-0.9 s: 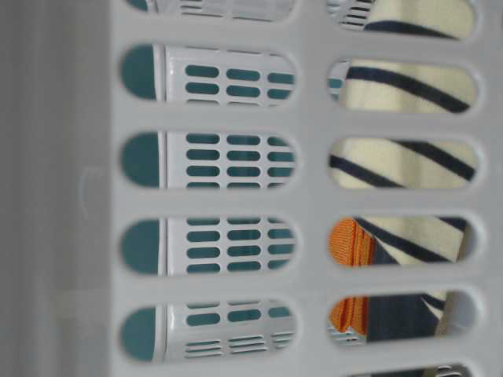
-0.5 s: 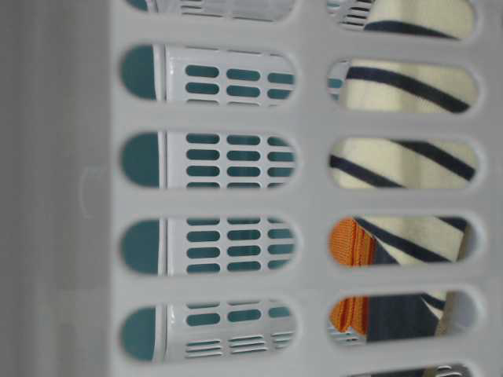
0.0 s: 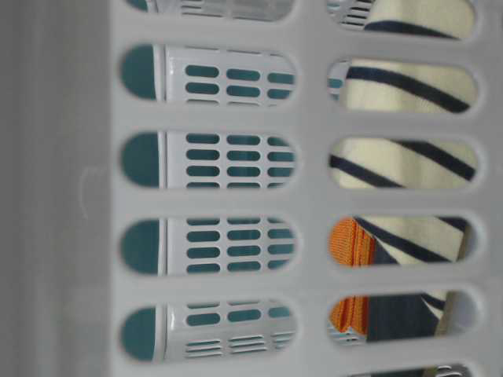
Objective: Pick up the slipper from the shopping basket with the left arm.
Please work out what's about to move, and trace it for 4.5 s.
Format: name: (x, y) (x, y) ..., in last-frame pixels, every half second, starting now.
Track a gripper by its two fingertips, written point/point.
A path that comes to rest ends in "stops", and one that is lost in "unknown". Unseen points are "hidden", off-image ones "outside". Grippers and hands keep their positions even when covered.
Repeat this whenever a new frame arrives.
cream and navy striped slipper: (406, 169) (406, 169) (406, 169) (419, 170) (340, 157) (243, 183) (145, 209) (88, 223) (94, 221) (94, 221)
black two-finger gripper: outside (209, 141)/(203, 149) (364, 146)/(329, 158) (438, 151)/(435, 173) (349, 154)/(346, 167) (248, 171)/(245, 183) (148, 187)/(145, 199) (88, 196)/(86, 207) (94, 195)/(91, 206) (94, 195)/(92, 206)

